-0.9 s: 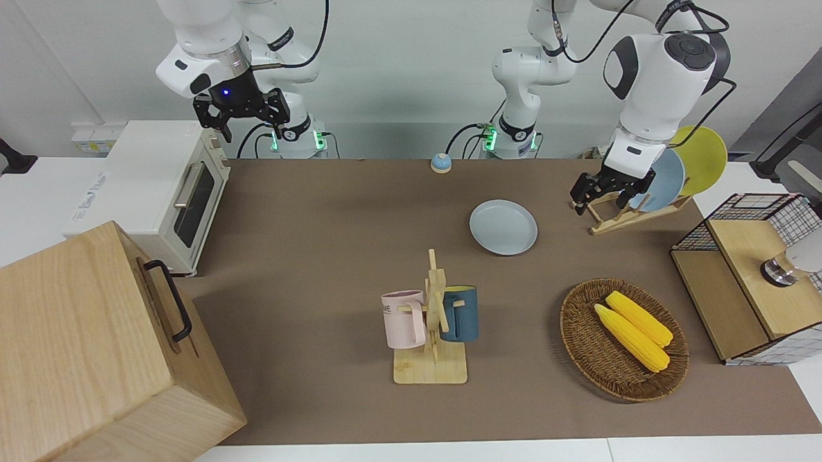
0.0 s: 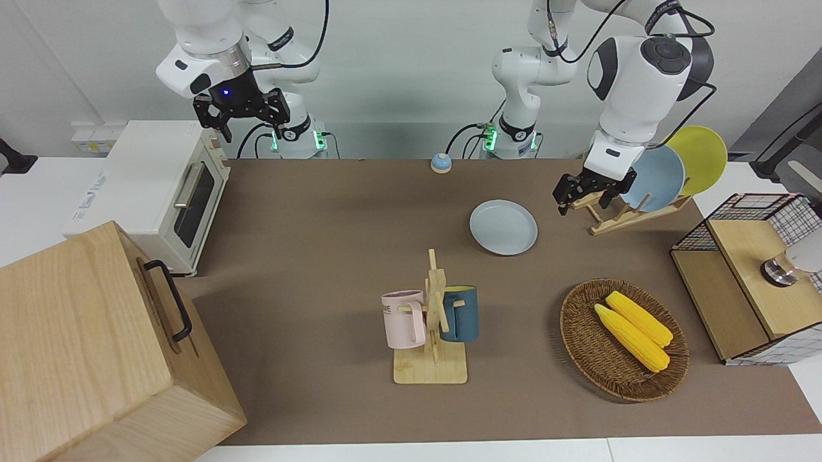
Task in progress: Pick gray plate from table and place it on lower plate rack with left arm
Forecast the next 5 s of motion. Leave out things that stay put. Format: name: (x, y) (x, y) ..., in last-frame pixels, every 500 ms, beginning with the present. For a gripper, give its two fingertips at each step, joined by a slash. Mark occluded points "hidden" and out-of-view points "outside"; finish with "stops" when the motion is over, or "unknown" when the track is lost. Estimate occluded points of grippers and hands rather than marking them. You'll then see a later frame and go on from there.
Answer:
right gripper: (563, 214)/(602, 207) (561, 214)/(602, 207) (554, 217)/(594, 210) (541, 225)/(577, 218) (528, 232)/(557, 227) (519, 235)/(535, 233) (517, 234)/(527, 235) (520, 229)/(524, 233) (519, 226)/(523, 230) (521, 225)/(524, 229) (535, 222)/(538, 225)

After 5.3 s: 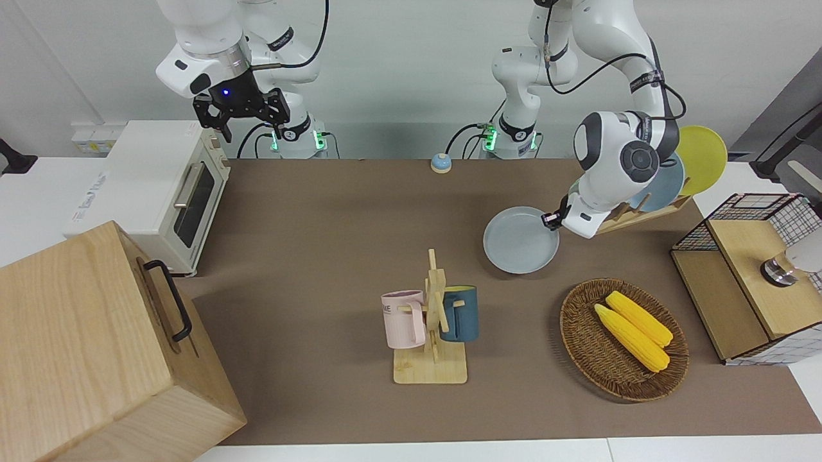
gray plate: (520, 240) (553, 228) (586, 217) (631, 186) (627, 184) (617, 189) (611, 194) stops
right gripper: (543, 219)/(547, 223) (566, 209)/(570, 212) (588, 198)/(593, 200) (627, 167)/(632, 170) (622, 167)/(627, 170) (609, 174)/(614, 177) (592, 189)/(606, 188) (573, 210)/(605, 201) (557, 229)/(596, 215) stops

